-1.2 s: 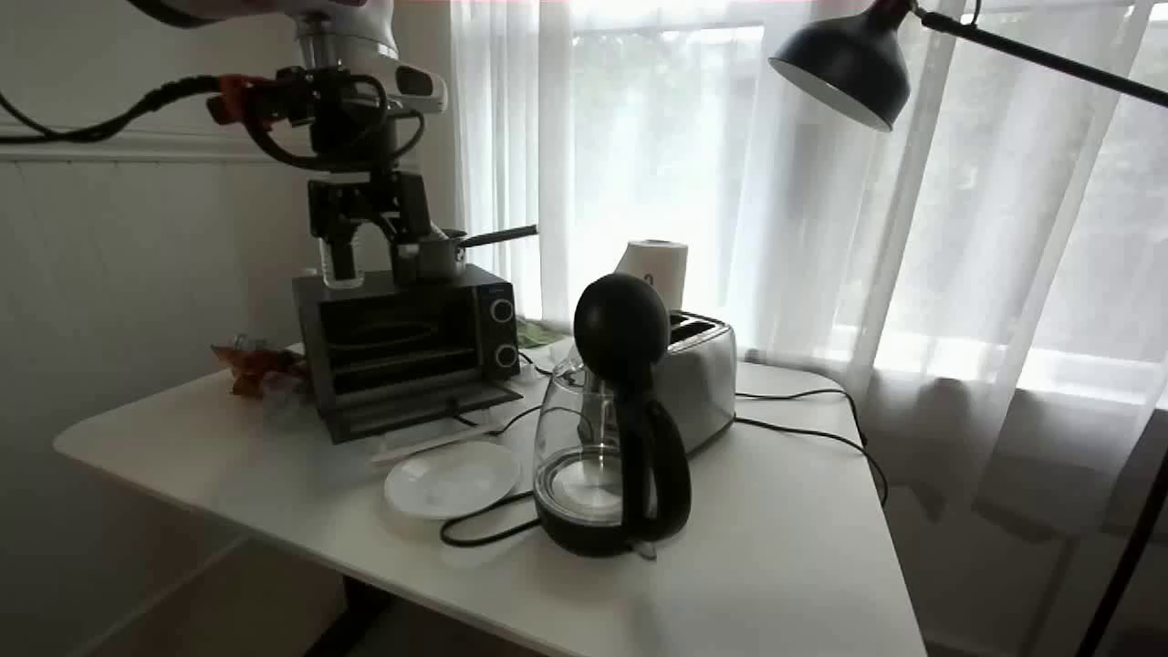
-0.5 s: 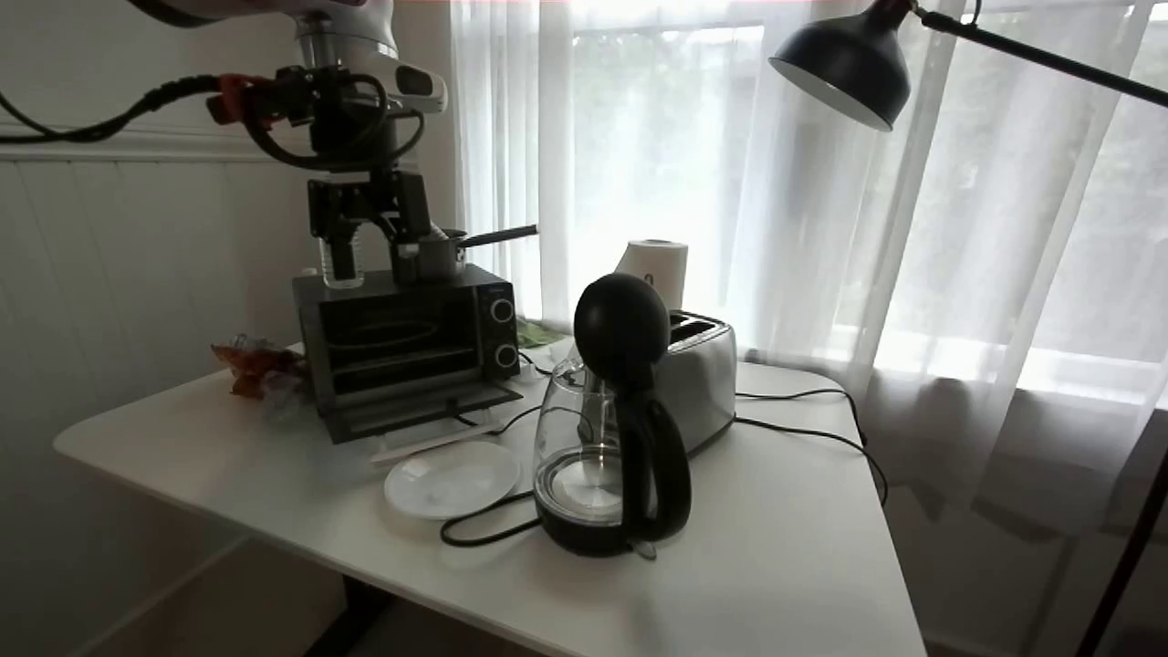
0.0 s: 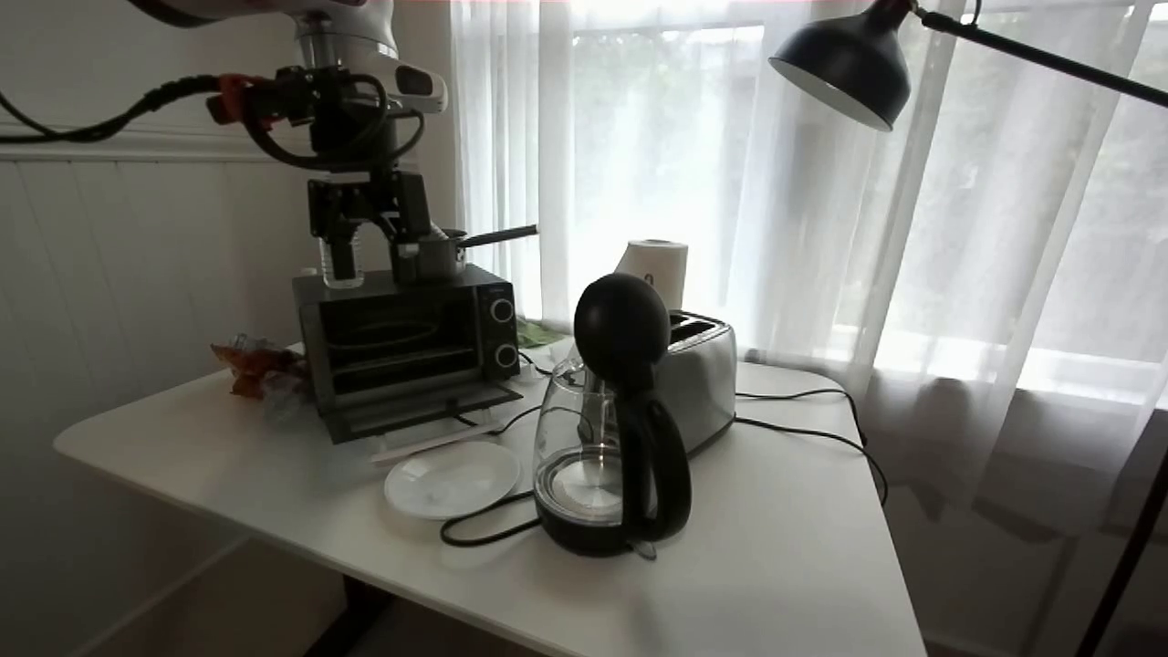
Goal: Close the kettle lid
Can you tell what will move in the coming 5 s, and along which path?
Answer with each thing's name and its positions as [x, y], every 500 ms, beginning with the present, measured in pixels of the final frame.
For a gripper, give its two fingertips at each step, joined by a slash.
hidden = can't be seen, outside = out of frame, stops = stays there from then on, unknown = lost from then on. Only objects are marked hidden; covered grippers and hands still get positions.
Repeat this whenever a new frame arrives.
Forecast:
black kettle lid: [622, 323] [622, 323] [622, 323] [622, 323] [622, 323] [622, 323] [619, 325] [609, 339] [602, 361] [600, 373] [600, 372]
gripper: [404, 282]/[350, 280] [404, 282]/[350, 280] [420, 283]/[369, 280] [560, 256]/[515, 249] [644, 224]/[614, 217] [642, 251]/[639, 249] [638, 290]/[637, 290] [610, 304]/[610, 304] [584, 340]/[584, 340] [572, 351]/[572, 351] [547, 277]/[546, 277]

